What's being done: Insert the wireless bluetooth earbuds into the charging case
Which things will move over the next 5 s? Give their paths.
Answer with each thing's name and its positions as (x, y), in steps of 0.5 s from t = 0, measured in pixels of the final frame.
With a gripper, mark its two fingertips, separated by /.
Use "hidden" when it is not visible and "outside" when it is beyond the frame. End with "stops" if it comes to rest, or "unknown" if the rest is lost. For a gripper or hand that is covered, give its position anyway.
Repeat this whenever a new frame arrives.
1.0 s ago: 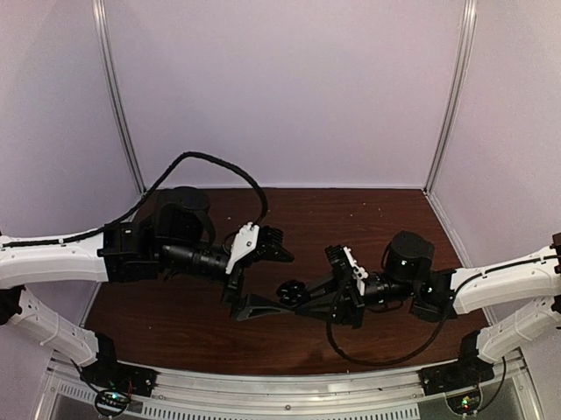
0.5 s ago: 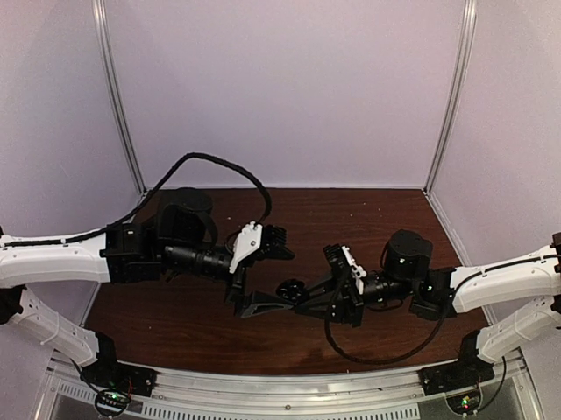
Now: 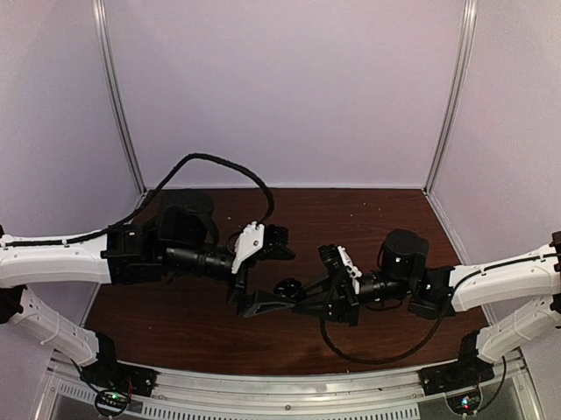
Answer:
black round earbud charging case: (288, 290) (290, 288) (292, 284) (294, 278) (299, 279) (303, 277) (308, 261) (298, 258) (288, 257) (291, 252) (291, 252)
robot's left gripper: (293, 256)/(294, 302) (297, 250)/(302, 292) (301, 245)/(303, 294) (289, 247)/(288, 299) (291, 253)/(290, 300) (300, 275)/(295, 318) (283, 250)/(290, 301) (224, 216)/(252, 235) (202, 222)/(229, 230) (198, 233)/(225, 240) (192, 232)/(219, 238)
robot's right gripper: (292, 311)/(290, 301) (291, 311)/(289, 301) (294, 303)/(293, 293) (296, 297)/(295, 287) (298, 296)/(298, 286) (303, 290)/(302, 280) (307, 269)/(308, 262) (297, 268)/(301, 264) (286, 259)/(290, 258) (291, 255)/(298, 255) (300, 247)/(318, 248)

